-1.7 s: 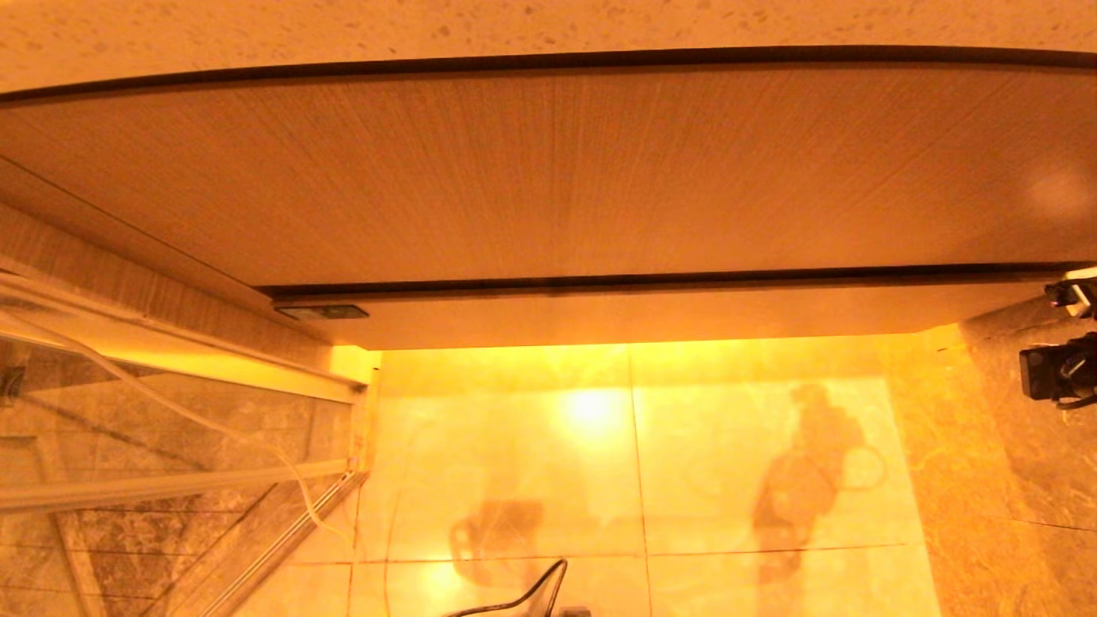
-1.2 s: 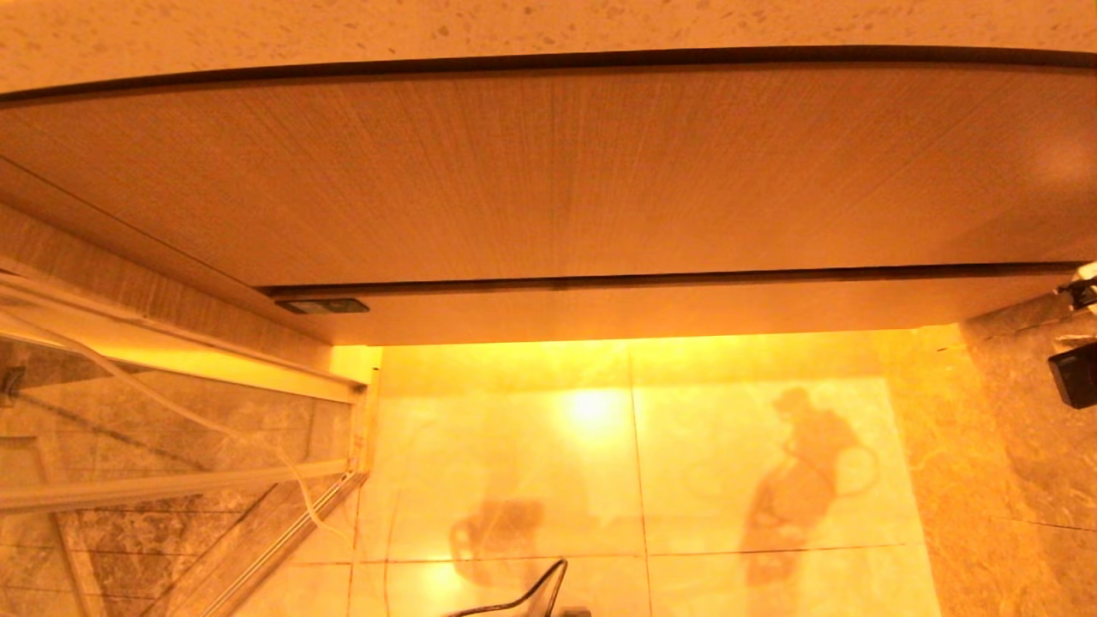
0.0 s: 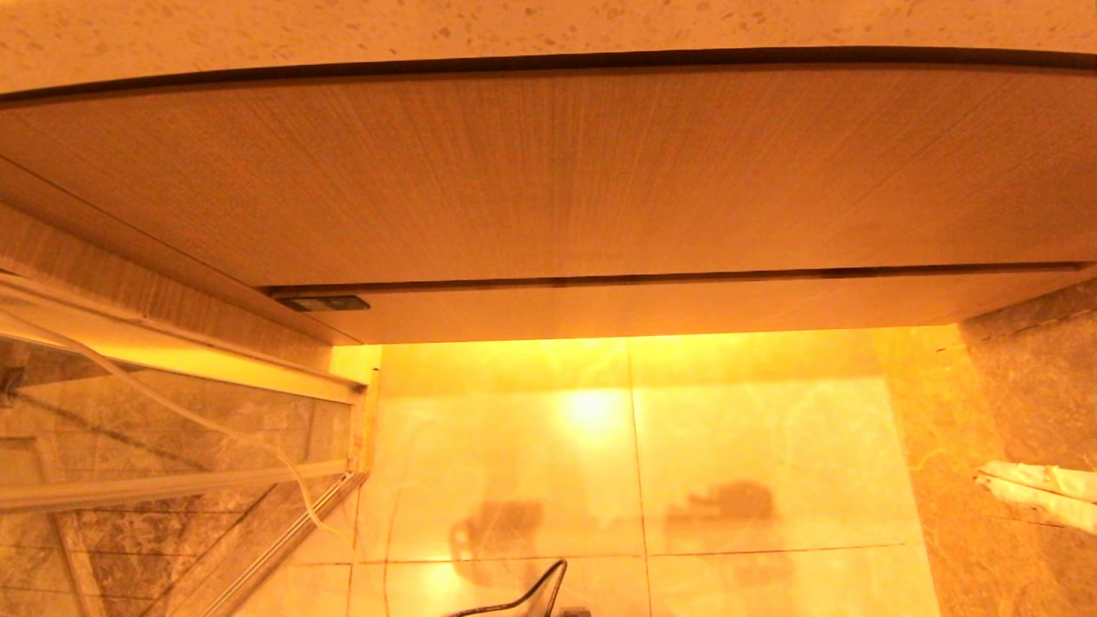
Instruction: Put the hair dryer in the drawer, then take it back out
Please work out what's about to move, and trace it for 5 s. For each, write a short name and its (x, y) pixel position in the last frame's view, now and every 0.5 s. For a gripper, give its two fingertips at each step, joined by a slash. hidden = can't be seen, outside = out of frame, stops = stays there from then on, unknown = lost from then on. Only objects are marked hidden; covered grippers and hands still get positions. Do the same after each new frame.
robot's right gripper: (933, 477)/(933, 473) (857, 523)/(858, 443) (787, 472)/(794, 376) (761, 451)/(770, 352) (759, 456)/(770, 353) (760, 454)/(771, 350) (760, 451)/(772, 346) (758, 450)/(771, 346) (756, 439)/(772, 336) (753, 431)/(774, 329) (736, 408)/(759, 312)

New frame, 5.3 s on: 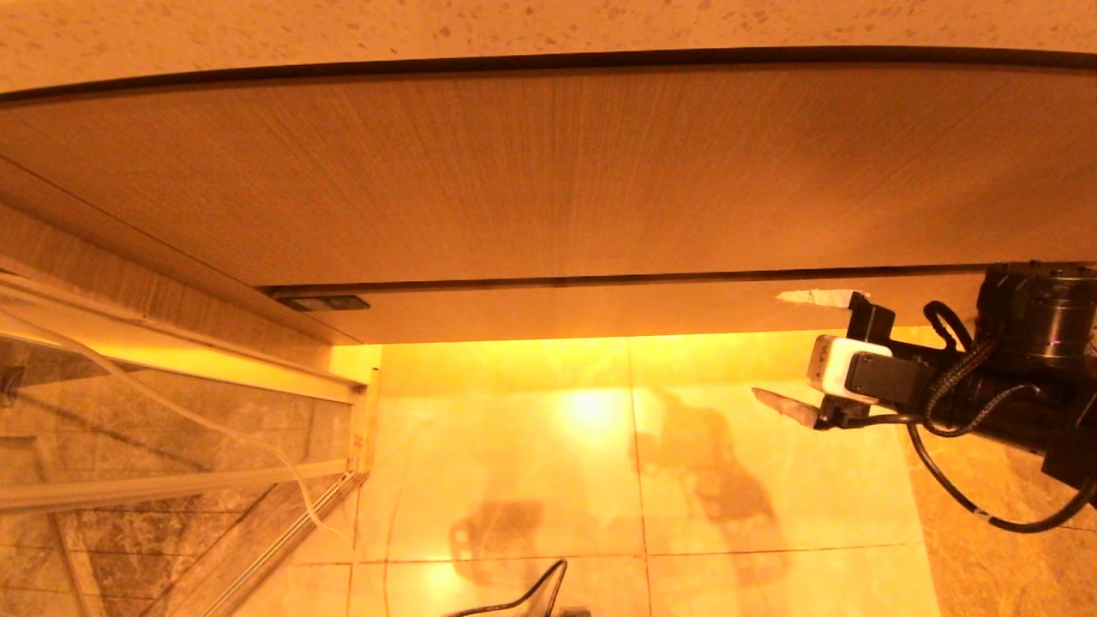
robot's right gripper: (721, 393)/(744, 303) (710, 368)/(735, 286) (702, 356)/(728, 277) (700, 352)/(725, 275) (703, 353)/(729, 277) (702, 355)/(727, 279) (696, 362)/(720, 287) (698, 358)/(723, 281) (695, 351)/(721, 275) (694, 348)/(720, 275) (692, 357)/(716, 285)

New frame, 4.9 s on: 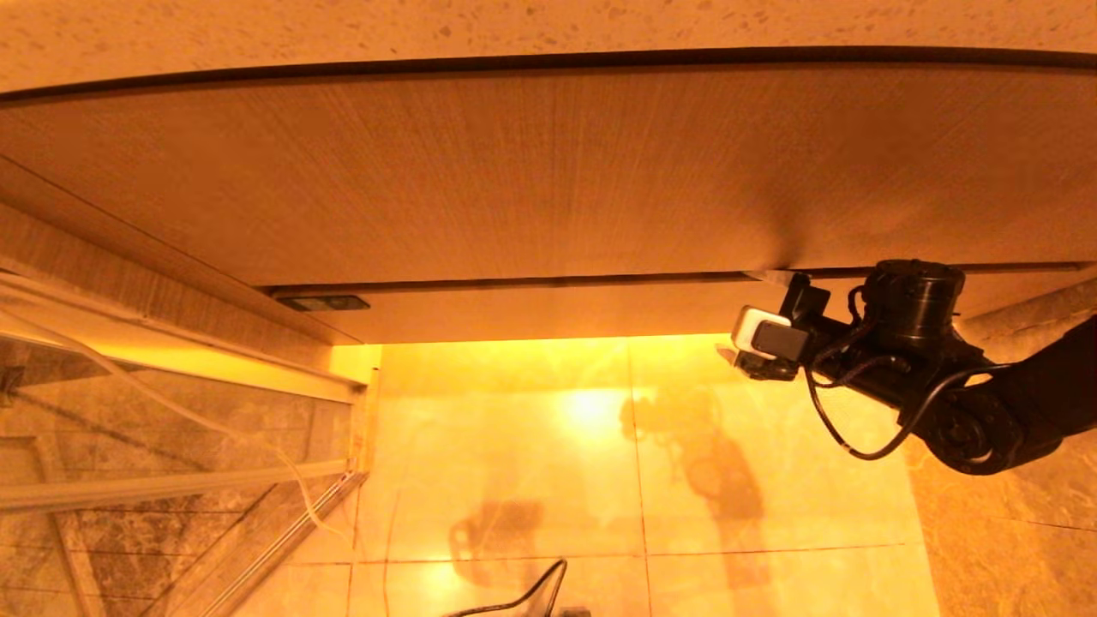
wooden drawer: (660, 305) (660, 310) (660, 314) (662, 320) (665, 343) (664, 336) (663, 332) (665, 346) (668, 381) (674, 428) (677, 448)
white hair dryer: hidden hidden hidden hidden (816, 319) (815, 301) (815, 297) (819, 318) (830, 366) (847, 424) (853, 460)
robot's right gripper: (691, 351)/(717, 279) (694, 378)/(714, 306) (699, 385)/(717, 313) (709, 402)/(721, 328) (717, 413)/(727, 339) (739, 423)/(747, 346) (764, 432)/(770, 349) (788, 473)/(786, 385) (817, 475)/(817, 379) (909, 505)/(925, 386) (1011, 564)/(1058, 431)

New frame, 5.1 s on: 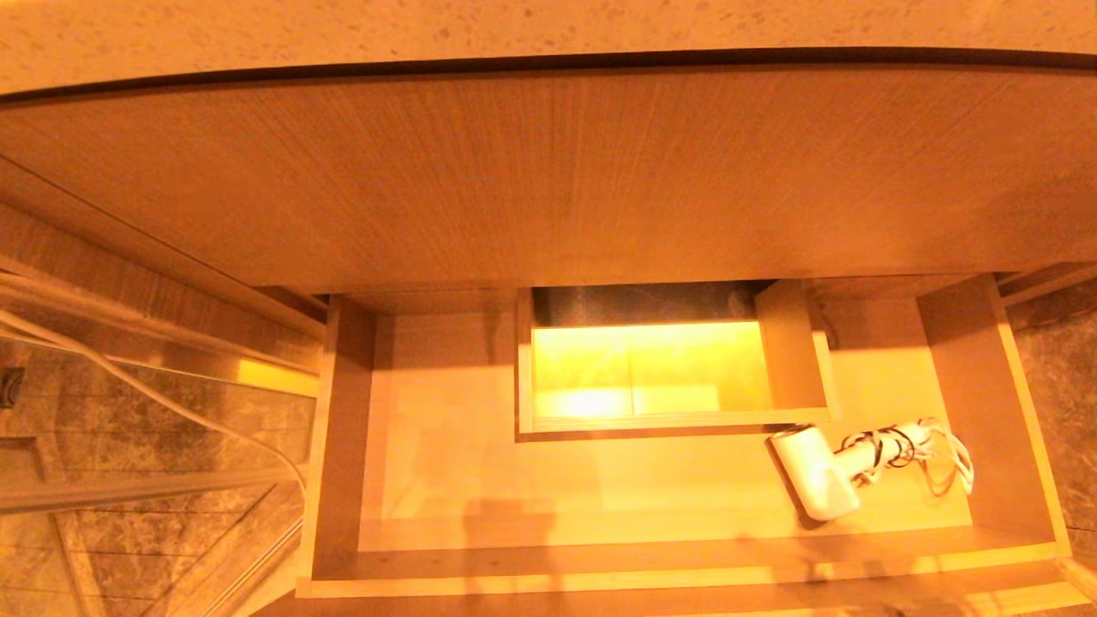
robot's right gripper: (1020, 563)/(1071, 431) (1080, 542)/outside (1094, 486)/(1095, 483) (1004, 394)/(1005, 392) (926, 384)/(926, 382) (917, 417)/(918, 415) (949, 436)/(949, 434) (942, 453)/(943, 451) (937, 466)/(937, 464) (937, 474)/(941, 457) (930, 501)/(941, 453)

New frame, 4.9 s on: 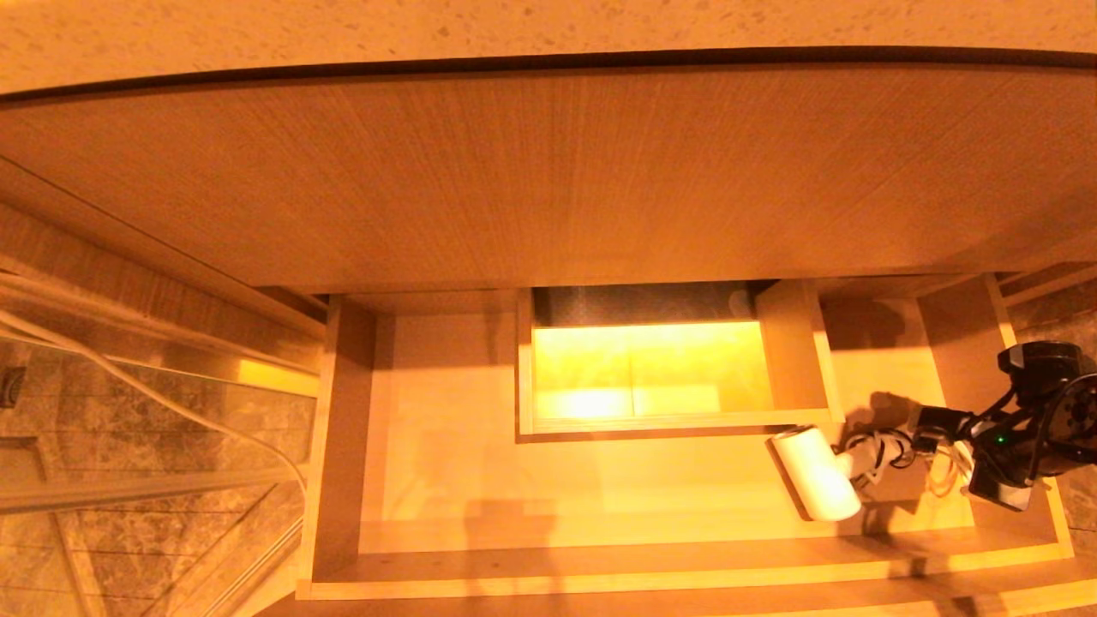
white hair dryer: (854, 464) (854, 464) (854, 464) (854, 464) (854, 464) (849, 465) (838, 467) (840, 464) (848, 463) (869, 459) (922, 447)
robot's right gripper: (933, 495)/(942, 453) (921, 509)/(935, 452) (906, 500)/(924, 442) (891, 493)/(910, 436) (885, 497)/(905, 440) (887, 488)/(900, 450) (892, 458)/(893, 454) (899, 442)/(901, 437) (913, 425)/(914, 420) (943, 425)/(944, 419) (1016, 436)/(1017, 429)

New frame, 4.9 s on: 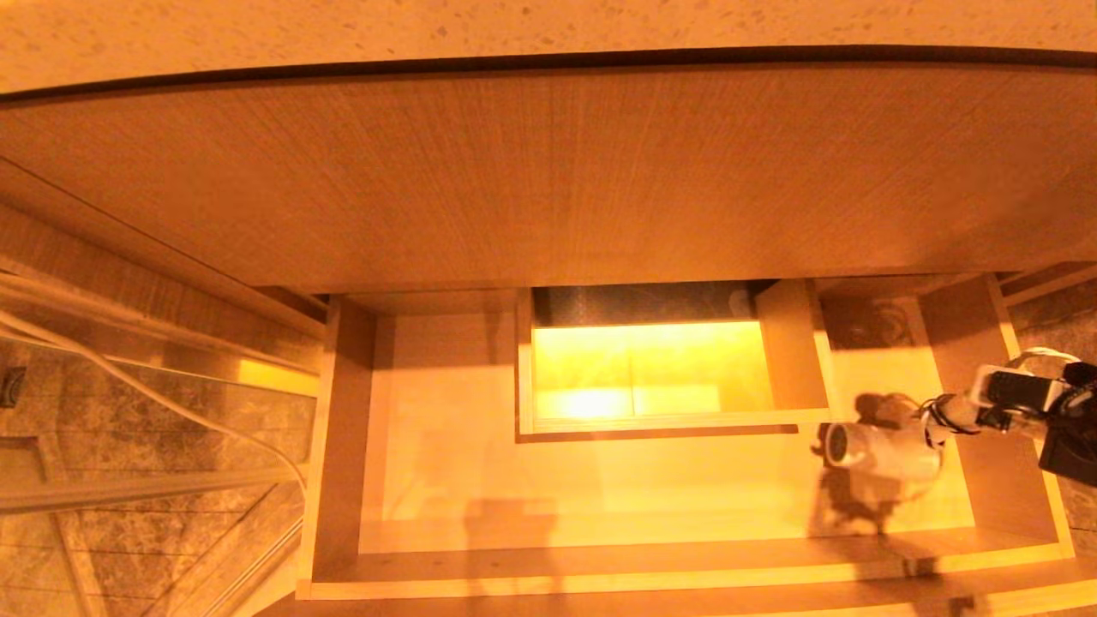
white hair dryer: (908, 440) (960, 466) (994, 458) (1042, 416) (1091, 370) hidden hidden hidden hidden hidden hidden
robot's right gripper: (992, 432)/(994, 426) (1090, 443)/(1094, 435) outside outside stops

